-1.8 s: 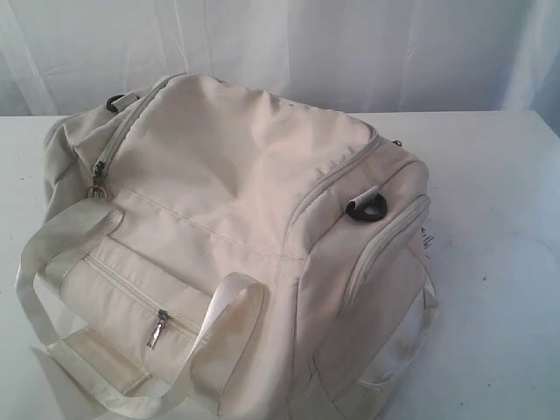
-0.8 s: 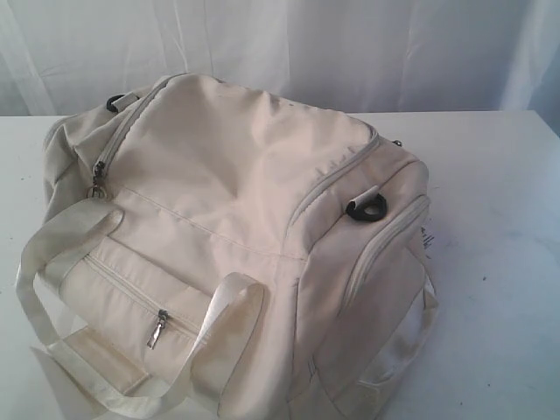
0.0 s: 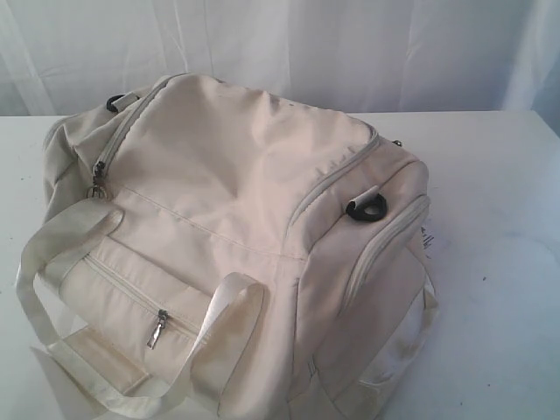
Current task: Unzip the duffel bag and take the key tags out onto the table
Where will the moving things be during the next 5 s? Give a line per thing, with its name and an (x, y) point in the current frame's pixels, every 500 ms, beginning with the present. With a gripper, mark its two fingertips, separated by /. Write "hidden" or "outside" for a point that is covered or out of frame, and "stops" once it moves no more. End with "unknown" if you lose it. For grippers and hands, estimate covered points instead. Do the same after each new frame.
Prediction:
robot's left gripper: outside outside outside outside outside outside outside/(0, 77) (0, 105)/(71, 116) (25, 121)/(91, 126) (55, 111)/(111, 116) (78, 110)/(86, 111)
robot's right gripper: outside outside outside outside (386, 199)/(386, 199) (335, 260)/(335, 260) (305, 304)/(305, 304) (240, 253)/(297, 248) (371, 311)/(431, 269) (346, 267)/(419, 253) (298, 277)/(367, 284)

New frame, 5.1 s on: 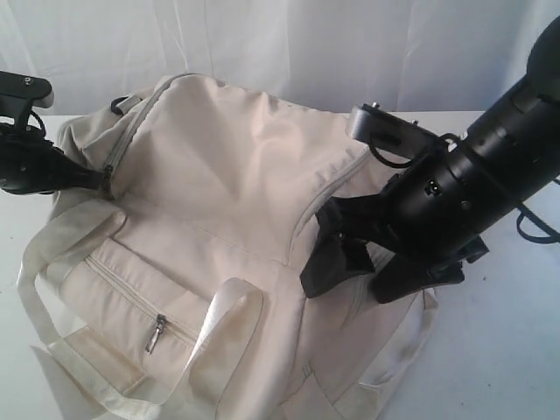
beige duffel bag: (235, 247) (227, 249) (221, 255) (215, 262) (213, 265) stops
robot's left gripper: (79, 115)/(87, 116) (50, 112)/(58, 113) outside outside outside outside outside outside outside stops
robot's right gripper: (299, 288)/(365, 295) (343, 295)/(357, 293) (397, 233)/(409, 228) (394, 196)/(425, 182) (255, 164)/(306, 116) (133, 295)/(168, 234) (80, 288)/(104, 232) (68, 307)/(89, 254) (79, 308)/(85, 273) (74, 311)/(74, 287) (74, 295)/(74, 293)

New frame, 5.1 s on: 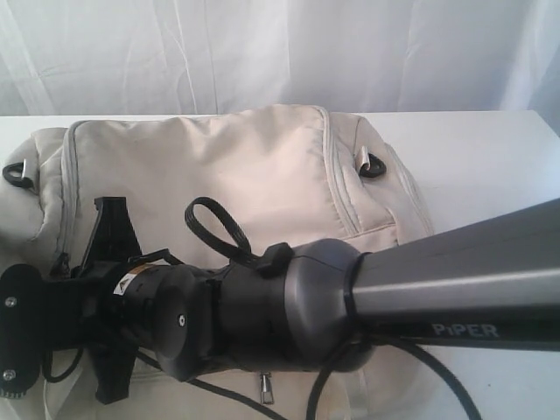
robot's left gripper: outside outside outside outside outside outside outside outside/(45, 50) (38, 63)/(70, 65) (56, 75)/(63, 76) (35, 83)/(43, 85)
robot's right gripper: (74, 295)/(74, 293) (53, 247)/(53, 245) (70, 160)/(71, 159) (95, 80)/(96, 79) (115, 72)/(116, 71) (106, 77)/(107, 76) (92, 75)/(93, 74) (84, 84)/(85, 83) (94, 79)/(95, 78) (119, 80)/(120, 80) (163, 71)/(164, 70)

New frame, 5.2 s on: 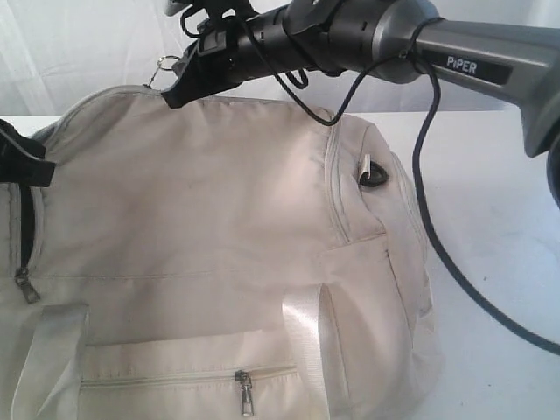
robot's left gripper: (20, 79)/(29, 81) (5, 82)/(14, 83) (4, 82)/(12, 84) (4, 83)/(12, 85) (3, 84)/(12, 86) (3, 85)/(12, 87) (3, 86)/(11, 88) (3, 87)/(11, 88) stops
robot's right gripper: (177, 72)/(178, 72) (233, 78)/(234, 78) (312, 86)/(313, 86) (356, 79)/(357, 79) (379, 77)/(380, 77) (389, 112)/(389, 111) (365, 164)/(365, 163) (387, 237)/(388, 235) (411, 314)/(412, 311) (361, 226)/(413, 186) (342, 107)/(388, 120)

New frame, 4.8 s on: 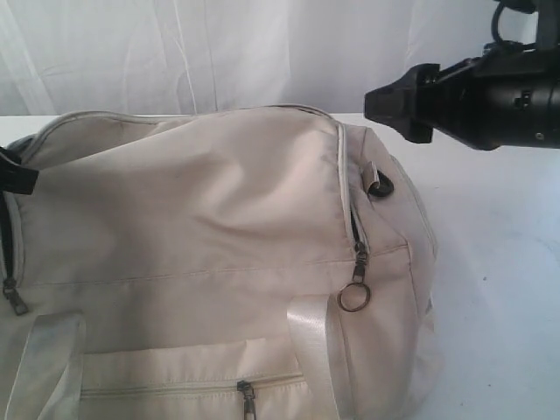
beige duffel bag: (213, 267) (213, 267) (213, 266) (212, 265) (211, 266) (210, 269) (210, 273) (210, 277) (209, 282) (209, 287) (208, 290)
robot's left gripper: (3, 91)/(12, 93) (3, 91)/(12, 93) (3, 91)/(12, 93) outside/(7, 88) outside outside (2, 89)/(47, 119) (39, 110)/(81, 132) (72, 133)/(100, 145) (65, 112)/(95, 122) outside
robot's right gripper: (368, 104)/(424, 102) (314, 118)/(350, 137) (314, 116)/(331, 128) (300, 114)/(301, 115) (270, 157)/(271, 156) (294, 198)/(294, 197) (297, 215)/(298, 212) (354, 221)/(354, 217) (365, 220)/(365, 216) (318, 343)/(318, 338) outside

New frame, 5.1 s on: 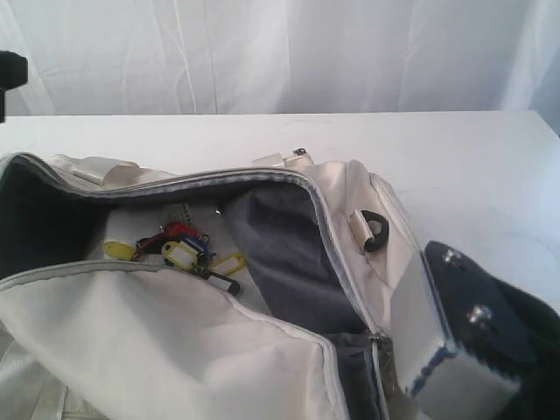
robot's left gripper: outside outside outside/(47, 150) (104, 193)/(143, 218) (130, 231)/(144, 242) (127, 241)/(130, 243) outside outside stops
robot's right gripper: outside outside outside outside outside outside outside outside (236, 249)/(301, 199) (200, 285)/(257, 246) (152, 272)/(207, 236)

